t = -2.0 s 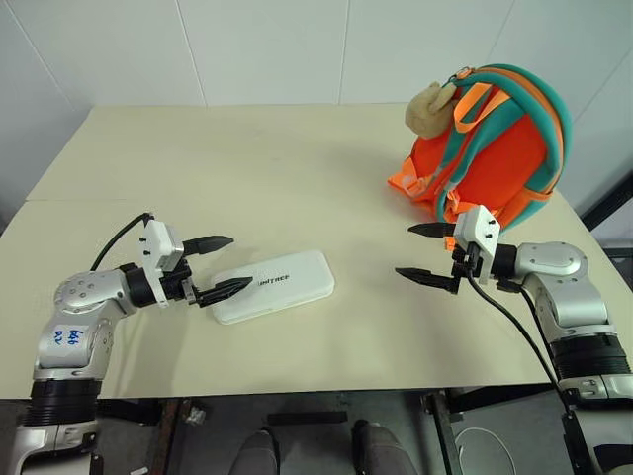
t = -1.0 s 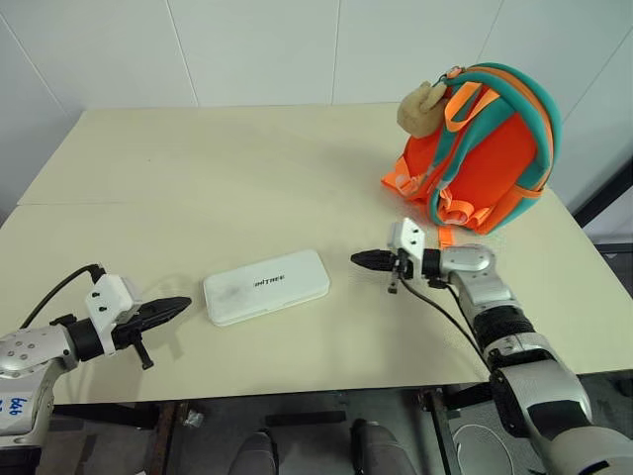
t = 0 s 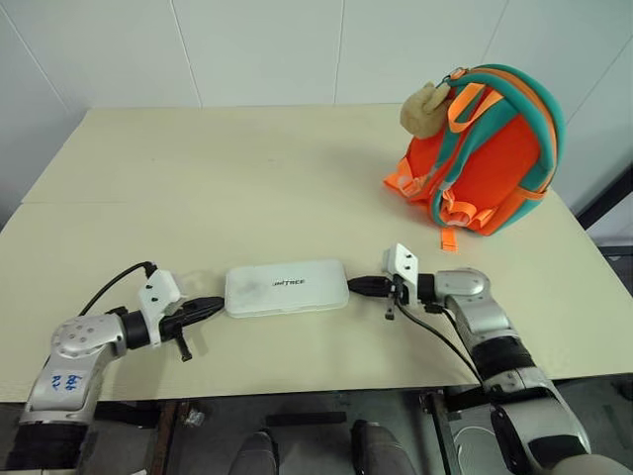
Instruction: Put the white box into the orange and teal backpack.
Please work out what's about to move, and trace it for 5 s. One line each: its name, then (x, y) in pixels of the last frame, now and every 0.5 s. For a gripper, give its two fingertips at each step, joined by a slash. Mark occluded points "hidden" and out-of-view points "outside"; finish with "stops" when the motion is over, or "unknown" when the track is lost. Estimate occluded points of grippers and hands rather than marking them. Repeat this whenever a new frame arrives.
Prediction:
white box: (287, 288) (309, 288) (315, 296) (315, 296) (313, 296) (304, 297) (304, 298) (308, 298) (299, 293) (282, 285) (269, 283)
orange and teal backpack: (487, 151) (487, 151) (487, 151) (487, 151) (487, 151) (487, 151) (487, 151) (487, 151) (483, 151) (477, 147) (465, 143)
beige plush zipper charm: (428, 111) (428, 111) (428, 111) (428, 111) (428, 111) (428, 111) (428, 111) (428, 111) (425, 111) (419, 108) (407, 105)
left gripper: (225, 300)/(225, 304) (247, 292)/(247, 296) (236, 285)/(245, 310) (216, 286)/(231, 302) (244, 289)/(253, 286) (263, 301)/(274, 293) (273, 300)/(285, 291) (278, 296)/(290, 288) (269, 298)/(279, 291) (256, 292)/(264, 285) (244, 292)/(253, 286)
right gripper: (347, 282)/(347, 286) (370, 291)/(370, 295) (384, 269)/(378, 300) (397, 270)/(389, 306) (374, 293)/(366, 327) (361, 282)/(349, 319) (360, 282)/(347, 319) (365, 286)/(351, 321) (416, 245)/(399, 270) (450, 173)/(427, 182) (400, 145)/(379, 149)

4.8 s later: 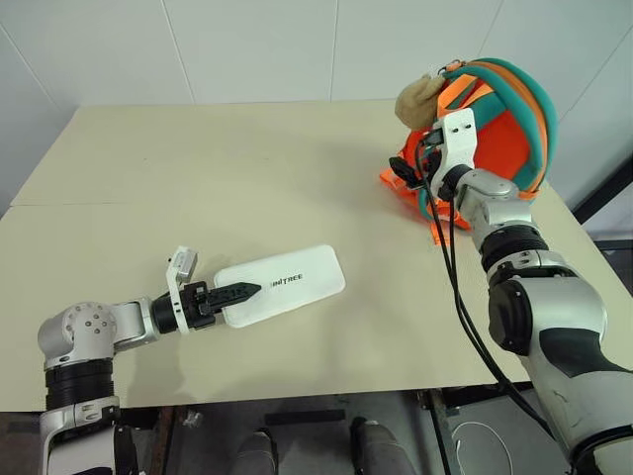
white box: (279, 286) (253, 279) (197, 273) (206, 230) (245, 230) hidden hidden hidden hidden hidden hidden
orange and teal backpack: (477, 144) (448, 140) (382, 205) (373, 224) (376, 227) (375, 226) (372, 225) (369, 224) (363, 224) (356, 225) (365, 229)
beige plush zipper charm: (419, 103) (388, 108) (323, 213) (314, 236) (305, 243) (295, 241) (285, 237) (275, 234) (256, 223) (232, 211) (248, 238)
left gripper: (253, 293)/(262, 287) (231, 290)/(239, 284) (180, 287)/(185, 282) (186, 246)/(193, 247) (218, 227)/(226, 241) (232, 220)/(237, 245) (241, 214)/(243, 250) (249, 209)/(248, 254) (241, 214)/(246, 249) (231, 216)/(233, 232) (243, 240)/(247, 259)
right gripper: (413, 151)/(390, 159) (379, 137)/(364, 134) (370, 246)/(361, 256) (369, 275)/(362, 286) (364, 279)/(357, 290) (360, 276)/(353, 287) (355, 271)/(348, 281) (351, 266)/(344, 276) (348, 268)/(341, 277) (346, 269)/(339, 279) (351, 277)/(343, 287)

